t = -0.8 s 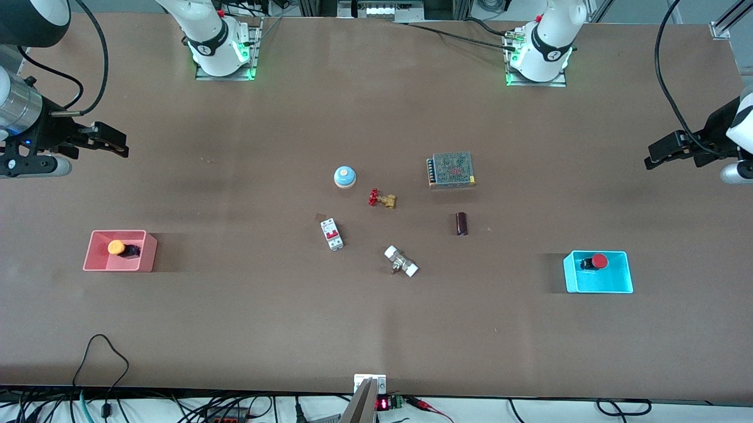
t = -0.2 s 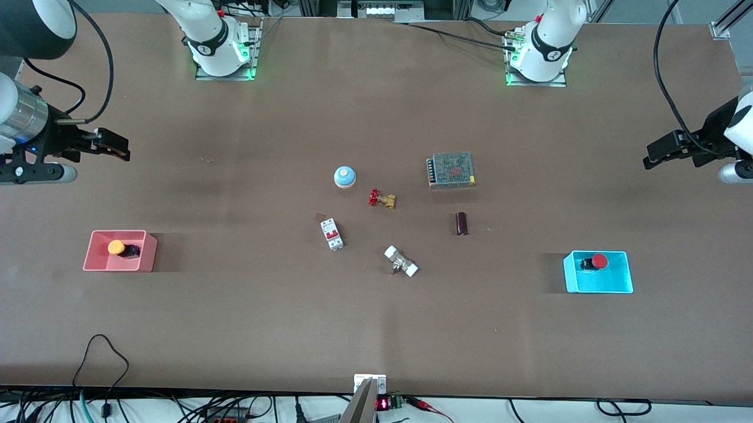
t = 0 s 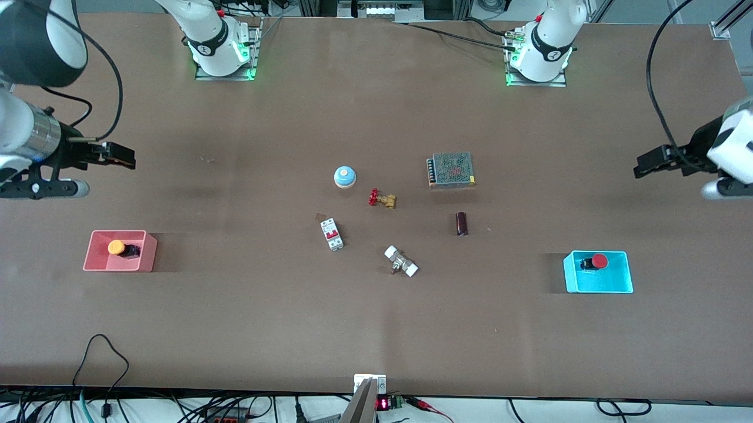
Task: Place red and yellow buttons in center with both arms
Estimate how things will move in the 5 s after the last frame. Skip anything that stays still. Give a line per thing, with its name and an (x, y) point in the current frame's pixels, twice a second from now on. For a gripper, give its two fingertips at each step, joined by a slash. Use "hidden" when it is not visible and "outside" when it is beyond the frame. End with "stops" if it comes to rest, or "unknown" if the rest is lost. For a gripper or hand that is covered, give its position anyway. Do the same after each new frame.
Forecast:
red push button: (594, 262) (594, 262) (594, 262) (594, 262) (594, 262) (594, 262) (594, 262) (608, 263) (585, 241) (535, 201) (517, 192)
robot's left gripper: (636, 174)/(680, 173) (604, 231)/(641, 229) (597, 266)/(634, 264) (590, 267)/(623, 264) (582, 267)/(614, 265) (579, 265)/(607, 263) (584, 265)/(598, 264) (596, 270)/(611, 269) (588, 240)/(605, 240) (522, 197)/(536, 197) (509, 195)/(522, 195)
robot's right gripper: (87, 166)/(131, 165) (81, 214)/(122, 214) (81, 244)/(119, 243) (93, 248)/(130, 246) (87, 250)/(124, 247) (100, 251)/(133, 246) (99, 252)/(133, 244) (101, 252)/(134, 243) (106, 252)/(134, 244) (112, 252)/(131, 247) (116, 252)/(129, 248)

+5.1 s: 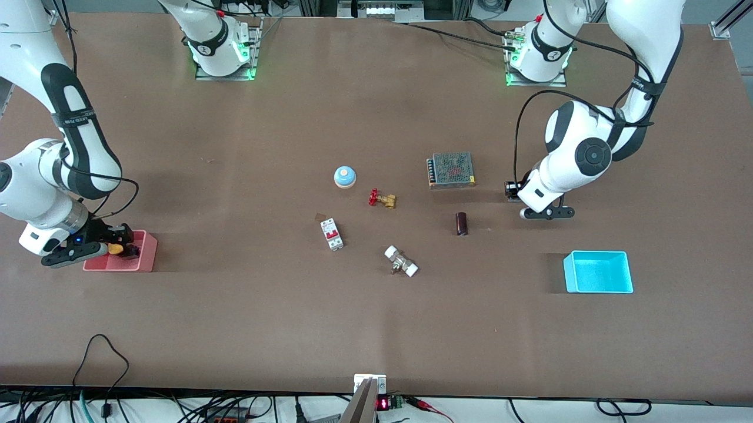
yellow push button: (122, 249) (103, 243) (138, 212) (202, 214) (229, 213) (244, 217) (255, 219) stops
robot's left gripper: (509, 194)/(522, 194) (507, 196)/(521, 195) (506, 194)/(521, 194) (517, 211)/(547, 209) (571, 226)/(606, 221) (609, 213)/(649, 208) (634, 194)/(677, 189) (633, 190)/(676, 185) (641, 188)/(686, 186) (644, 178)/(690, 178) (645, 173)/(691, 173)
robot's right gripper: (116, 252)/(129, 248) (98, 247)/(112, 243) (126, 211)/(141, 209) (193, 213)/(207, 212) (222, 212)/(235, 212) (240, 217)/(253, 217) (250, 220)/(263, 220) (252, 222)/(265, 221) (251, 222)/(266, 221) (239, 226)/(269, 225) (161, 198)/(202, 198)

